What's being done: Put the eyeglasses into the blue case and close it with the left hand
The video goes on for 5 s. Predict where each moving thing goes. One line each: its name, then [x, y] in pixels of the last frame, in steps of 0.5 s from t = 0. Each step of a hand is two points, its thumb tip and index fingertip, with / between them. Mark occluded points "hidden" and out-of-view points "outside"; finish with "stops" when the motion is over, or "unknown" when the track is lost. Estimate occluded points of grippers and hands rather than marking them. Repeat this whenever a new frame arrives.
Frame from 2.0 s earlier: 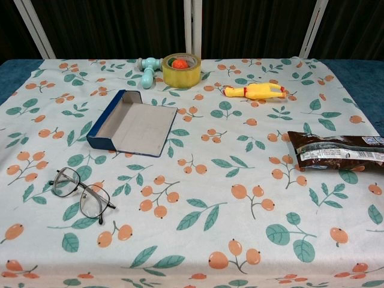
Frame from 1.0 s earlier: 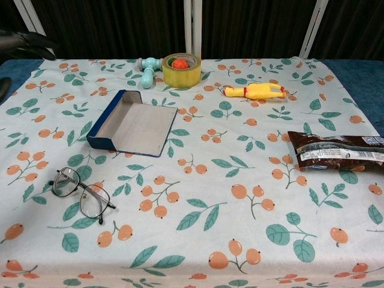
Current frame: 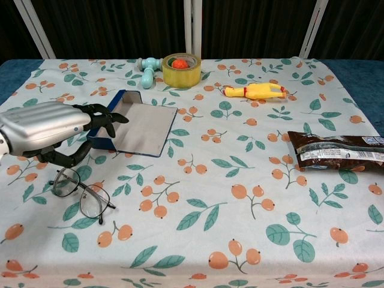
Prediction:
blue glasses case: [132, 124] [103, 132] [89, 129] stops
wire-frame eyeglasses: [82, 193] [82, 193] [82, 193] [82, 193] [82, 193] [82, 193] [81, 192] [78, 190] [77, 177] [67, 122] [79, 126]
left robot hand: [90, 142]/[113, 137] [43, 134]/[61, 134] [41, 114]/[56, 116] [44, 125]/[62, 101] [28, 178]/[68, 133] [72, 202]/[107, 170] [75, 196]/[92, 180] [76, 189]/[80, 185] [74, 174]/[75, 172] [64, 119]/[63, 117] [78, 124]/[77, 121]

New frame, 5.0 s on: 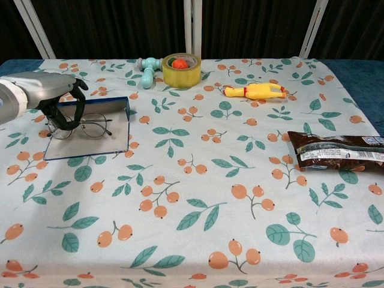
blue glasses case: [88, 128] [88, 128] [88, 128] [88, 128] [88, 128] [87, 128] [86, 123] [83, 119] [80, 121] [58, 139] [64, 140]
wire-frame eyeglasses: [79, 126] [82, 120] [92, 115] [92, 115] [92, 115] [92, 115] [91, 112] [86, 114] [86, 122] [66, 141] [70, 143]
left robot hand: [78, 124]/[77, 121] [82, 118]/[80, 115] [83, 112]/[86, 109] [69, 141]/[84, 104] [76, 166]/[93, 119] [82, 160]/[96, 128] [82, 150]/[92, 132] [75, 134]/[80, 130] [72, 125]/[74, 113] [42, 141]/[47, 124] [53, 135]/[57, 119]

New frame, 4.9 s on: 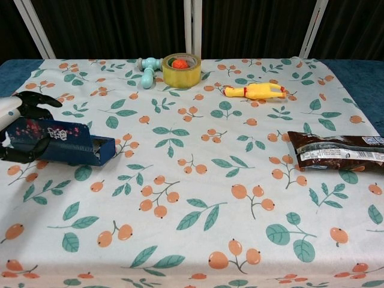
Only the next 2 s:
blue glasses case: [60, 143] [79, 130] [86, 127] stops
wire-frame eyeglasses: [68, 146] [81, 133] hidden hidden hidden
left robot hand: [49, 137]/[53, 121] [72, 126]/[76, 111] [83, 118]/[93, 82] [85, 112]/[93, 67] outside

